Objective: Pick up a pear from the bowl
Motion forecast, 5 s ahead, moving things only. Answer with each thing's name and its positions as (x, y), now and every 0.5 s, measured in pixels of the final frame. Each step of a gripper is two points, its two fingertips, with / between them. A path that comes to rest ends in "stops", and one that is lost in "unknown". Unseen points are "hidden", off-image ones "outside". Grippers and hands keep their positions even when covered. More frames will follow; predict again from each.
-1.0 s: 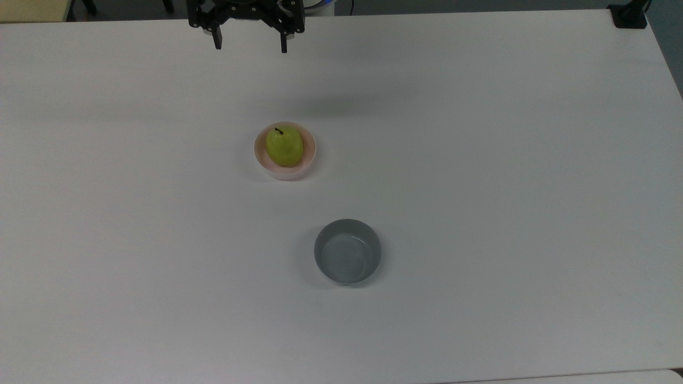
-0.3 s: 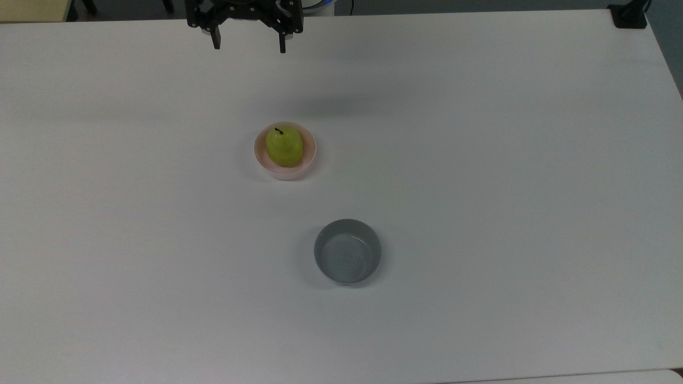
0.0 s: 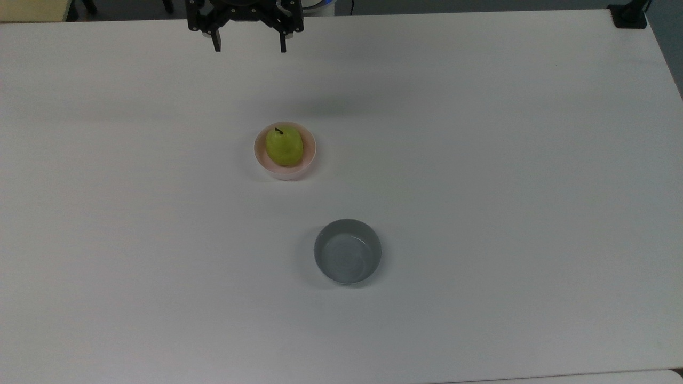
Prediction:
green pear: (285, 145) (285, 145) (285, 145) (285, 145) (285, 145) (288, 146) (287, 147) (287, 131) (274, 112) (202, 112) (167, 139)
gripper: (222, 48)/(281, 48) (233, 78)/(286, 70) (242, 107)/(291, 99) (246, 132)/(292, 123) (265, 147)/(307, 140) (270, 152)/(308, 146) (272, 152)/(305, 147) (270, 137)/(307, 132) (256, 111)/(295, 108) (184, 110)/(224, 111) (147, 141)/(186, 144)

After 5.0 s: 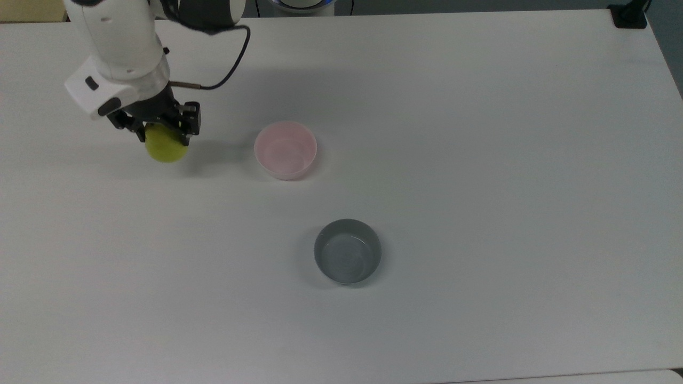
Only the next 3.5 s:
green pear: (165, 141) (167, 164) (170, 172) stops
gripper: (147, 143)/(185, 146) (149, 168)/(184, 171) (149, 173)/(187, 176) (135, 169)/(184, 173) (154, 126)/(209, 132) (219, 67)/(278, 69) (242, 44)/(301, 46) (233, 38)/(292, 42)

